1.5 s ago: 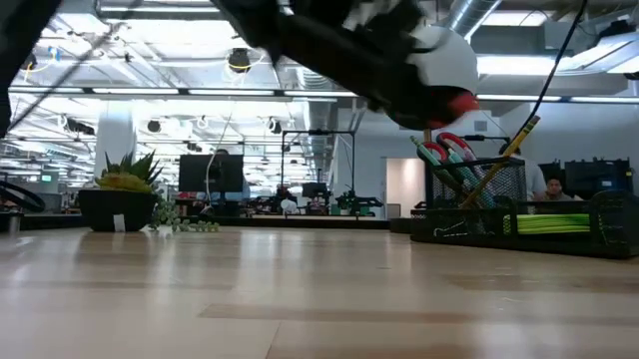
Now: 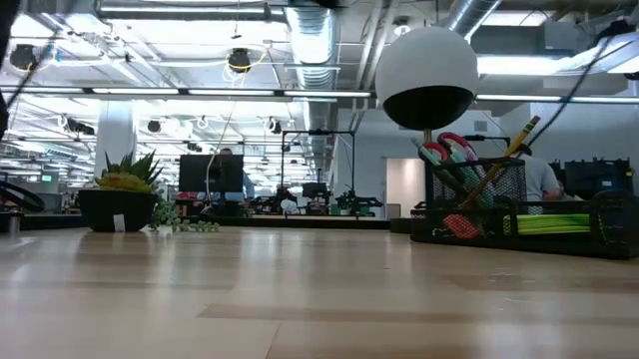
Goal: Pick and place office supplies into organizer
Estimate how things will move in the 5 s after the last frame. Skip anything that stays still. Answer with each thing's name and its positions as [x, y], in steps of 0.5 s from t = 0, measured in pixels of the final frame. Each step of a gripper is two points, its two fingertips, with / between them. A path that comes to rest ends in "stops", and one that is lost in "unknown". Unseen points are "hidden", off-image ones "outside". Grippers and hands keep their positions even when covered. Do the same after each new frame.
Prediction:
robot's left gripper: [346, 22]/[347, 14] outside outside outside outside outside [160, 35]/[151, 21] [169, 87]/[165, 78] stops
robot's right gripper: outside outside outside outside outside/[515, 5] [501, 37]/[497, 44] [495, 62]/[491, 68] [493, 69]/[490, 75] stops

